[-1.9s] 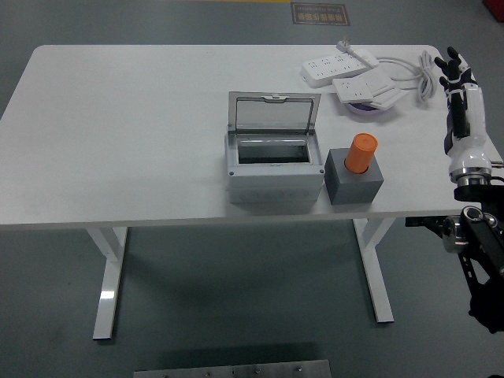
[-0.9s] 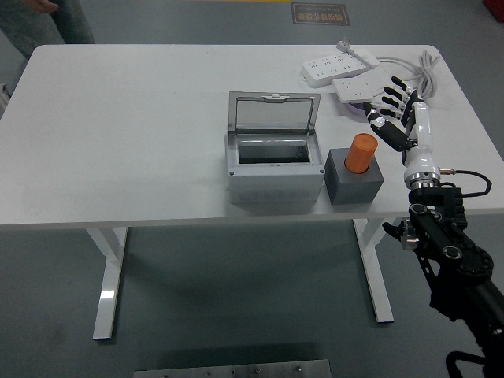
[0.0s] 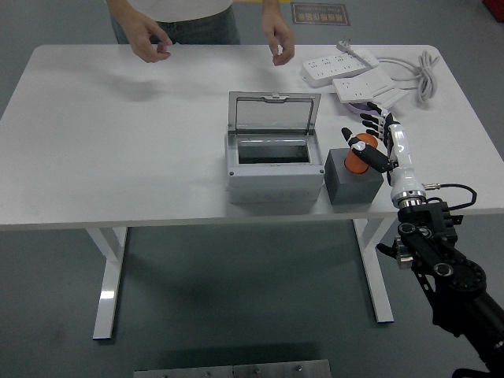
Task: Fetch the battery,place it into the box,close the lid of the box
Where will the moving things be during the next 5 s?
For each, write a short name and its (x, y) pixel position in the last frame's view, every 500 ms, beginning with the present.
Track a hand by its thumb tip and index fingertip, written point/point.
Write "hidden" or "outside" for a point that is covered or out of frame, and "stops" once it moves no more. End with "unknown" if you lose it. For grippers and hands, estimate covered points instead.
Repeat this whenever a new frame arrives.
right robot hand: (343, 129)/(368, 103) (341, 135)/(365, 111) (335, 142)/(358, 118) (333, 141)/(357, 116) (341, 142)/(351, 122) (342, 139)/(347, 122) (341, 137)/(345, 121) (346, 141)/(345, 132) (347, 140)/(346, 132) (346, 135)/(345, 128) (348, 123)/(347, 114)
human hand on the left: (170, 43)/(169, 55) (241, 117)/(220, 154) (244, 120)/(222, 161) (247, 121)/(223, 168) stops
human hand on the right: (276, 54)/(276, 64) (300, 117)/(324, 154) (288, 118)/(324, 151) (285, 120)/(323, 150) stops

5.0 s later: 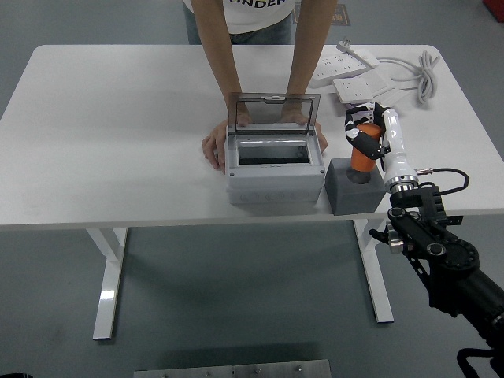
orange cylindrical battery: (365, 147) (358, 111) (324, 99) (294, 125) (276, 135) (274, 133) (277, 133) (279, 136) (282, 141) (281, 152) (275, 169)
right robot hand: (348, 123)/(347, 114) (332, 93)/(330, 81) (291, 96)/(285, 82) (265, 126)/(258, 115) (248, 136)/(241, 126) (245, 134)/(239, 123) (248, 132)/(242, 122) (251, 133)/(245, 124) (254, 137)/(248, 128) (249, 142)/(245, 128) (238, 147)/(242, 117)
left robot hand: outside outside outside (13, 372)/(24, 373) (14, 369)/(24, 370) (15, 365)/(25, 366) stops

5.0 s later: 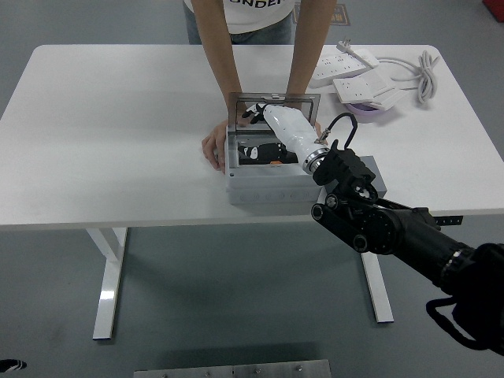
transparent hinged box lid: (273, 113) (273, 115) (273, 113) (274, 110) (274, 121) (274, 122) (274, 122) (274, 123) (275, 129) (275, 143) (274, 152)
right robot hand: (238, 147)/(242, 117) (245, 115)/(252, 80) (250, 105)/(263, 79) (250, 100)/(266, 79) (249, 90)/(269, 68) (246, 101)/(265, 79) (241, 114)/(259, 95) (236, 122)/(255, 105) (235, 127)/(254, 112) (240, 132)/(259, 119) (251, 127)/(269, 117)
human hand on the left: (247, 123)/(223, 170) (247, 123)/(223, 170) (247, 123)/(223, 170) (247, 122)/(224, 170) (246, 124)/(223, 170) (245, 124)/(223, 170) (245, 124)/(223, 170) (245, 124)/(223, 170) (244, 124)/(223, 170) (243, 124)/(223, 170) (217, 109)/(199, 146)

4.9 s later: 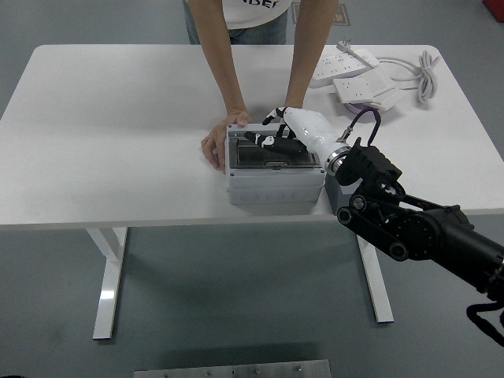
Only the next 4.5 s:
right robot hand: (244, 135)/(262, 124) (280, 97)/(296, 90) (381, 73)/(359, 50) (435, 52)/(411, 42) (474, 35)/(451, 34) (463, 34)/(449, 28) (471, 35)/(457, 29) (495, 49)/(483, 42) (491, 57)/(488, 49) (441, 58)/(438, 54)
human hand on the left: (243, 124)/(223, 170) (115, 48)/(103, 51) outside outside outside outside outside outside outside outside
human hand on the right: (283, 121)/(324, 149) (294, 109)/(328, 135) outside outside outside outside outside outside outside outside

